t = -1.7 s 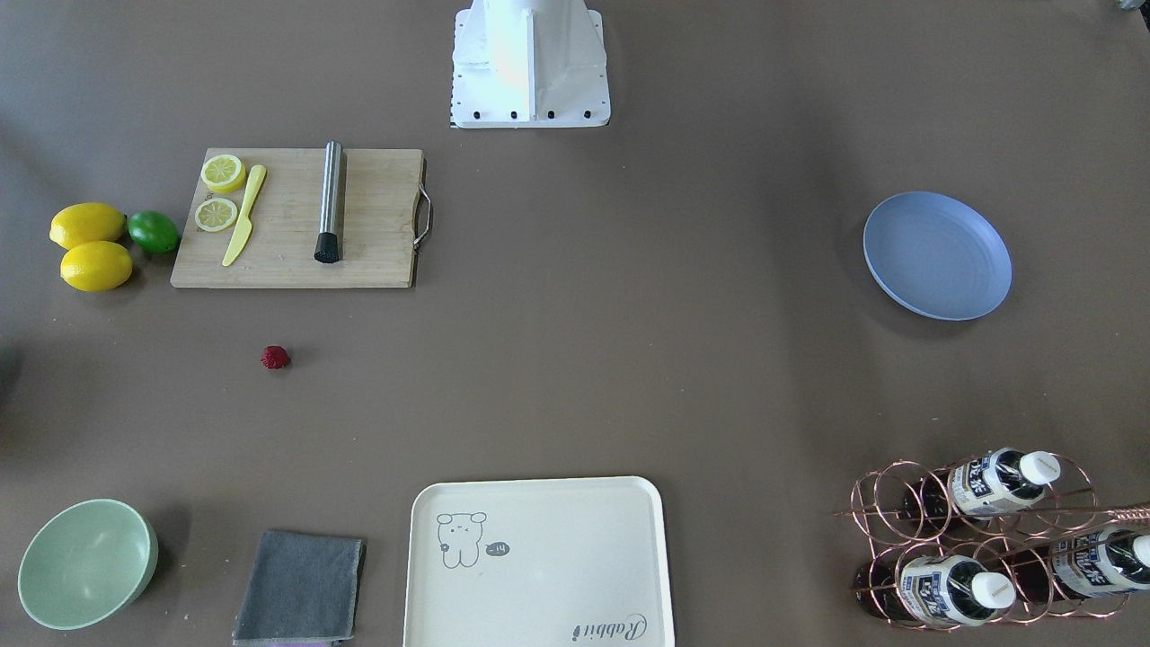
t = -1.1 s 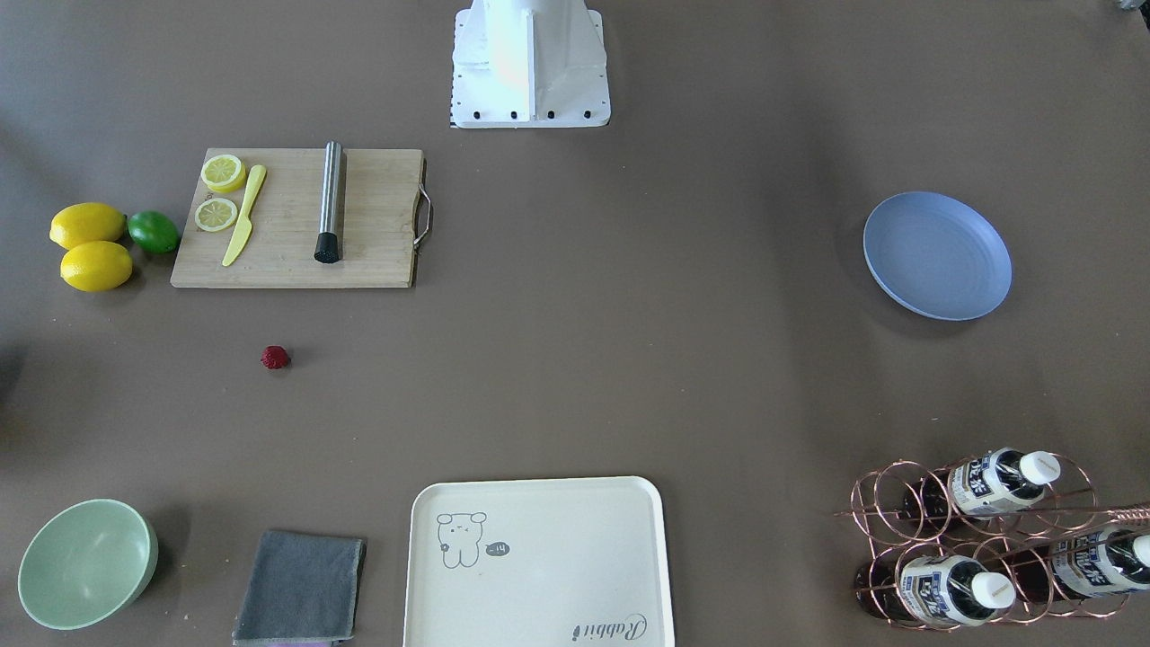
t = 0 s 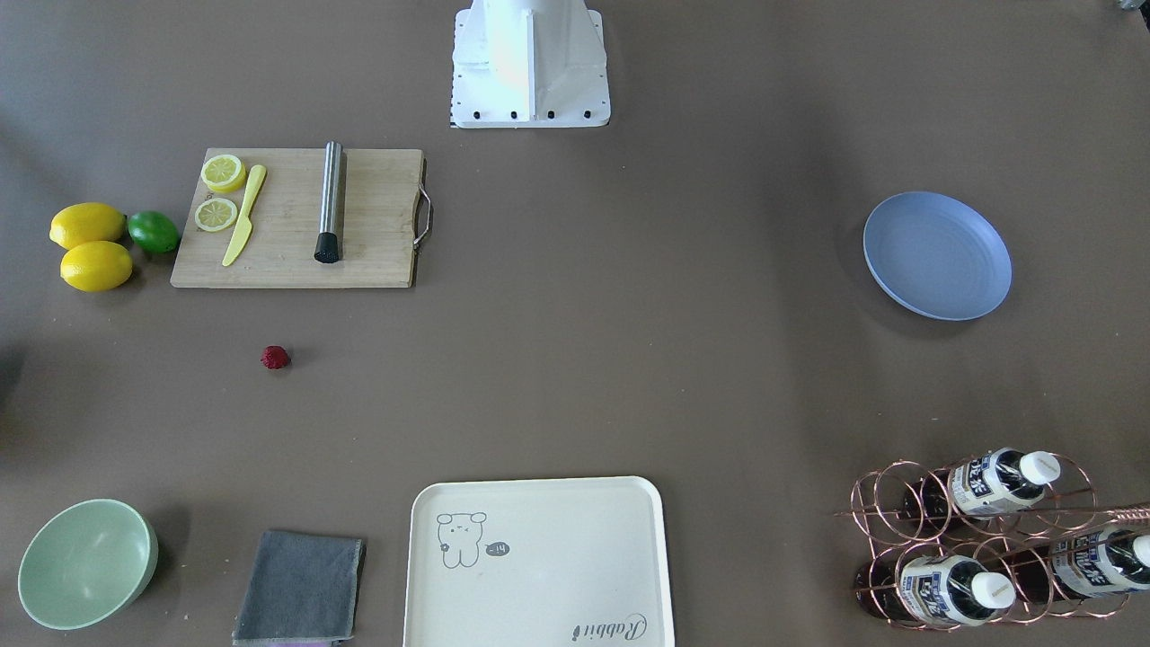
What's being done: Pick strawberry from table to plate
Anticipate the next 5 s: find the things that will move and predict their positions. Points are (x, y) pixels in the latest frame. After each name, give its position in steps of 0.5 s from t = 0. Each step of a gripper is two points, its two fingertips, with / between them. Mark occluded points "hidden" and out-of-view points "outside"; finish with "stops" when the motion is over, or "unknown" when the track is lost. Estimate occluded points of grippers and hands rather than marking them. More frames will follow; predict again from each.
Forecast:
blue round plate: (936, 255) (936, 255) (936, 255) (936, 255) (936, 255) (936, 255) (936, 255) (936, 255) (918, 261) (899, 268) (788, 297)
robot's left gripper: outside outside outside outside outside/(1126, 258) (1100, 292)/(1046, 272) (1047, 288)/(997, 268) (1018, 286)/(984, 270) (988, 271)/(984, 269) (966, 286)/(964, 284) (856, 316)/(853, 315)

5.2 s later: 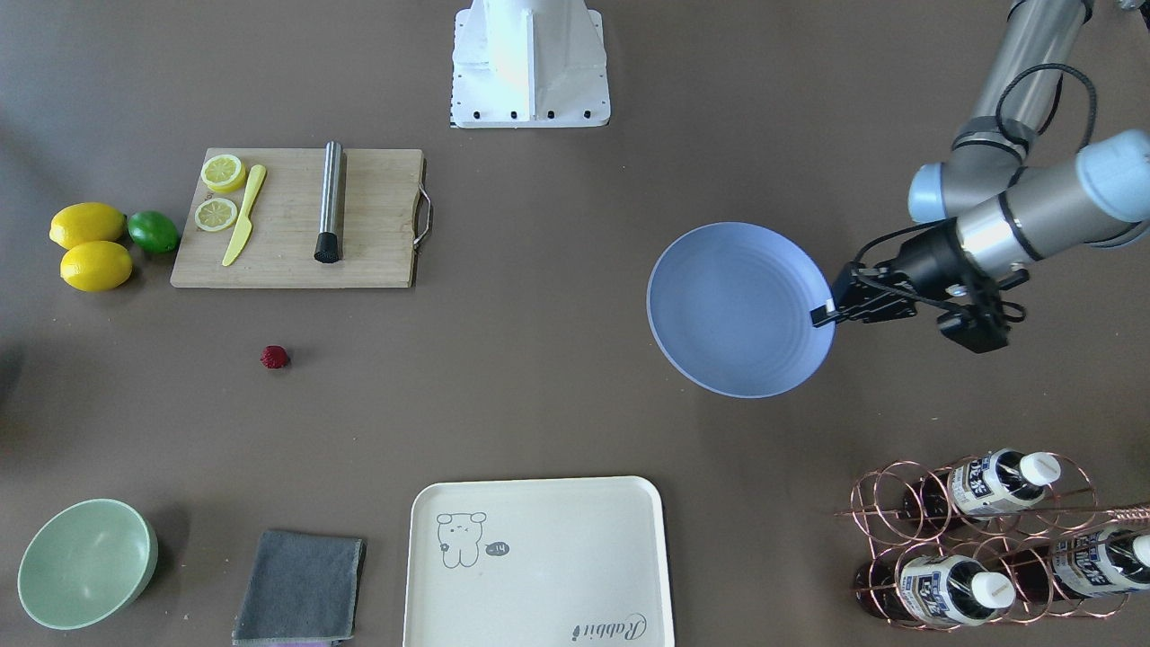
blue round plate: (740, 309) (568, 322) (545, 328) stops
small red strawberry: (275, 358) (275, 358) (275, 358) (275, 358) (275, 358) (275, 358) (275, 358) (275, 358) (275, 358) (285, 353) (310, 347)
robot's left gripper: (765, 326)/(762, 325) (628, 328)/(625, 327) (619, 335)/(616, 334) (664, 343)/(621, 330) (808, 338)/(756, 316) (1062, 311)/(1007, 280) outside outside outside stops
robot's right gripper: outside outside outside outside (29, 348)/outside (193, 372)/(119, 376) (251, 383)/(181, 386) (287, 376)/(219, 379) (301, 372)/(238, 376) (301, 371)/(263, 372) (325, 362)/(303, 362)

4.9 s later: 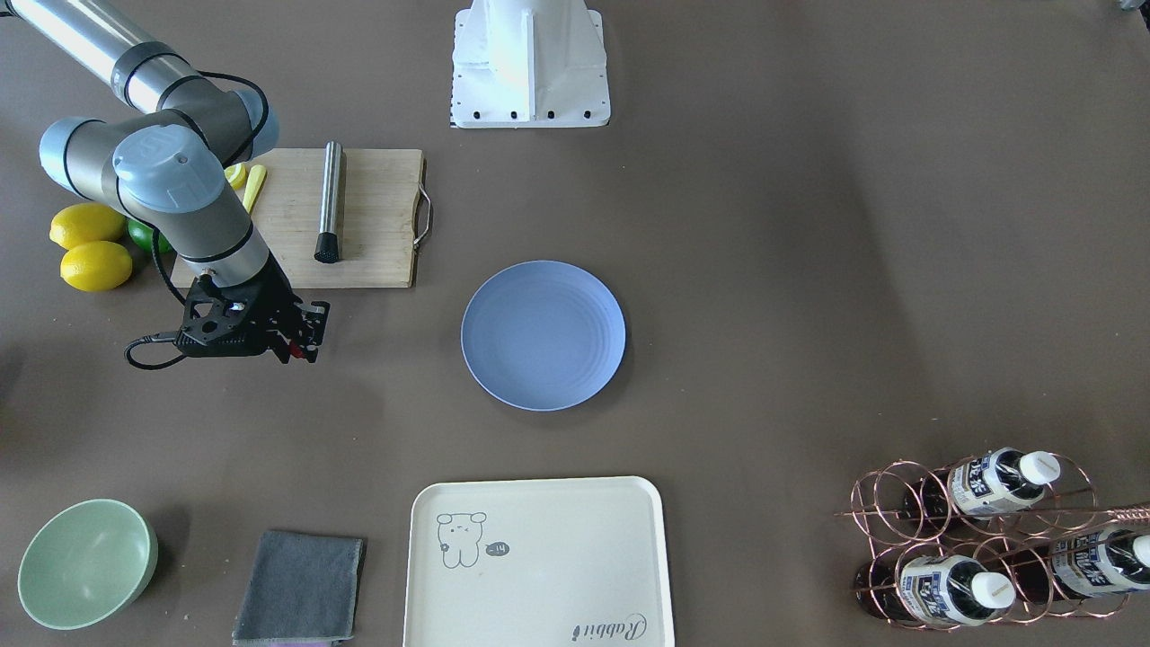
small red strawberry: (295, 349) (404, 336) (472, 332) (510, 335) (546, 338) stops
robot's right gripper: (318, 362)/(295, 363) (411, 351)/(389, 349) (523, 348)/(502, 344) (553, 349)/(533, 344) (554, 352)/(533, 347) (560, 353)/(523, 346) (507, 379)/(439, 369) (352, 393)/(275, 391) (96, 374)/(6, 386) outside outside

